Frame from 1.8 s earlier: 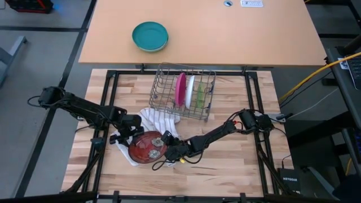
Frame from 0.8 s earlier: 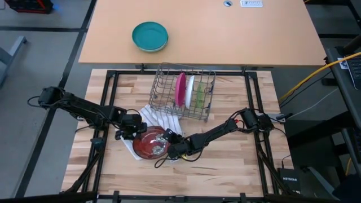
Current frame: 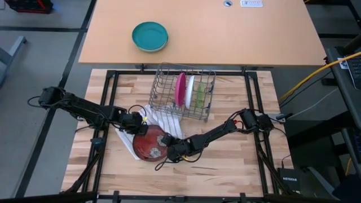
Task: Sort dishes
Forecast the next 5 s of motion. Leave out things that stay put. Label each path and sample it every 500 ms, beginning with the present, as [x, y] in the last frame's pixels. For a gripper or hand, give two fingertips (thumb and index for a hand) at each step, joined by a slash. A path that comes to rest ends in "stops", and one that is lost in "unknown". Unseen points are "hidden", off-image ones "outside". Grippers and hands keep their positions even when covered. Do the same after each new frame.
red floral plate: [151, 143] [151, 144] [152, 145] [153, 145] [155, 145] [159, 142] [160, 141] [162, 140] [164, 138] [164, 127] [163, 104]
robot's left gripper: [141, 133]/[145, 134] [140, 136]/[144, 138] [139, 138]/[141, 139] [139, 138]/[140, 139] [143, 138]/[143, 138] [145, 136]/[146, 136] [146, 135]/[146, 135] [149, 133]/[149, 133] [151, 131]/[151, 131] [150, 125]/[150, 125] [148, 103]/[148, 103]
robot's right gripper: [168, 143]/[166, 142] [168, 142]/[166, 140] [168, 140]/[166, 138] [168, 139]/[165, 137] [171, 139]/[167, 136] [178, 136]/[173, 134] [182, 136]/[177, 135] [177, 134]/[172, 132] [174, 127]/[170, 125] [176, 106]/[171, 104] [190, 72]/[187, 66]

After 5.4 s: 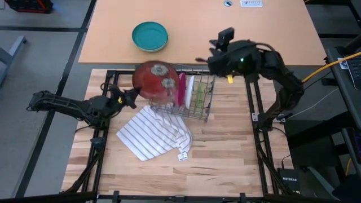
red floral plate: [156, 82] [155, 72] [170, 70] [170, 68] [172, 74] [171, 75] [171, 75] [170, 75] [172, 79] [172, 81] [174, 82]
human hand: outside outside [240, 195]/[245, 189] [237, 187]/[241, 183] [231, 192]/[236, 186] outside outside outside outside outside outside
robot's left gripper: [141, 87]/[141, 87] [141, 82]/[141, 82] [155, 78]/[155, 78] [158, 76]/[158, 76] [158, 81]/[158, 81] [157, 81]/[157, 81] [158, 82]/[158, 82] [159, 85]/[160, 85] [164, 89]/[166, 90] [165, 93]/[168, 94] [164, 96]/[167, 98]
robot's right gripper: [210, 49]/[210, 42] [209, 46]/[210, 38] [212, 54]/[212, 48] [212, 63]/[211, 58] [200, 65]/[199, 59] [188, 59]/[186, 53] [178, 65]/[177, 59] [176, 65]/[176, 63] [177, 67]/[177, 66] stops

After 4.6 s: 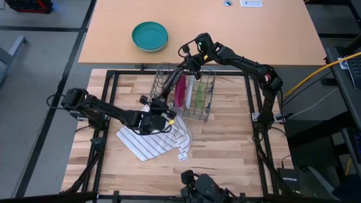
red floral plate: [172, 81] [175, 82] [178, 82] [181, 82] [182, 81] [182, 84] [181, 87] [181, 89] [181, 90] [180, 89] [178, 88]
human hand: outside outside outside [213, 188]/[224, 183] [216, 191]/[227, 185] [214, 192]/[225, 187] [211, 193]/[223, 188] [210, 194]/[222, 189] [209, 193]/[221, 188] [205, 191]/[210, 186] [197, 187]/[208, 185]
robot's right gripper: [178, 67]/[177, 66] [180, 69]/[180, 68] [184, 70]/[184, 69] [183, 71]/[183, 70] [187, 70]/[187, 69] [185, 73]/[185, 73] [185, 75]/[184, 74] [184, 78]/[184, 78] [184, 78]/[184, 78] [185, 78]/[184, 76] [182, 73]/[179, 69]

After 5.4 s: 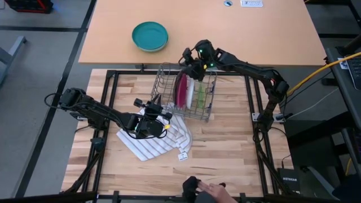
pink plate: [182, 91] [185, 93] [189, 94] [193, 95] stops
white plate: [191, 92] [191, 92] [198, 94] [205, 96] stops
human hand: [199, 184]/[210, 184] [214, 194]/[219, 189] outside outside outside outside outside outside outside outside outside
robot's left gripper: [159, 94]/[160, 94] [150, 87]/[151, 87] [128, 82]/[129, 83] [125, 89]/[126, 90] [126, 97]/[127, 98] [121, 94]/[122, 95] [124, 102]/[125, 102] [126, 106]/[127, 107] [137, 118]/[137, 119] [150, 116]/[150, 117] [141, 107]/[141, 109]
robot's right gripper: [182, 70]/[180, 66] [188, 48]/[186, 43] [201, 57]/[199, 51] [204, 64]/[202, 59] [217, 58]/[216, 51] [249, 67]/[250, 59] [234, 86]/[235, 80] [221, 97]/[222, 91] [221, 97]/[221, 92] [221, 100]/[221, 94] [221, 100]/[221, 95]

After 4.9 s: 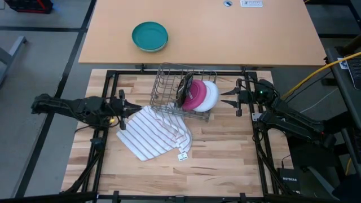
robot's right gripper: [221, 100]/[221, 95] [221, 101]/[221, 96] [221, 99]/[221, 94] [220, 98]/[221, 93] [216, 90]/[217, 85] [201, 80]/[202, 75] [186, 80]/[186, 75] [181, 85]/[181, 80] [180, 85]/[180, 80] [195, 87]/[194, 82] [206, 94]/[204, 89]

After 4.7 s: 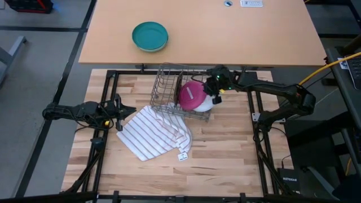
pink plate: [193, 95] [193, 95] [192, 94] [192, 94] [193, 95] [192, 94] [188, 93] [186, 92] [182, 91] [178, 91] [177, 90]
robot's right gripper: [202, 90]/[201, 85] [207, 94]/[205, 90] [205, 94]/[203, 90] [205, 93]/[202, 89] [208, 94]/[205, 91] [205, 97]/[202, 93] [198, 91]/[196, 88] [188, 91]/[186, 87] [183, 89]/[181, 85] [175, 89]/[173, 85] [175, 89]/[173, 85]

